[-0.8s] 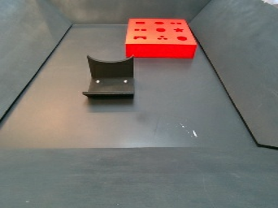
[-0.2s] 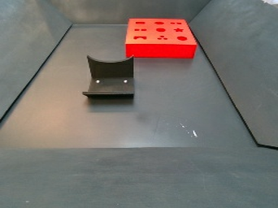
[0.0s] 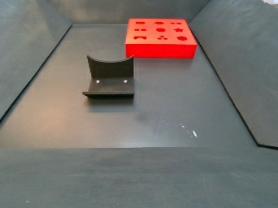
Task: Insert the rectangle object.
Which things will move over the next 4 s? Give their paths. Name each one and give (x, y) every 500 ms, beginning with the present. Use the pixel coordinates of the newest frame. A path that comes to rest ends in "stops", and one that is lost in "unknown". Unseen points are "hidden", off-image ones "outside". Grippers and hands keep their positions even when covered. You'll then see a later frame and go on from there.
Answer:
blue rectangular peg: hidden (136, 3) (136, 6) (137, 9) (138, 9) (140, 10) (141, 12) (140, 12) (138, 12)

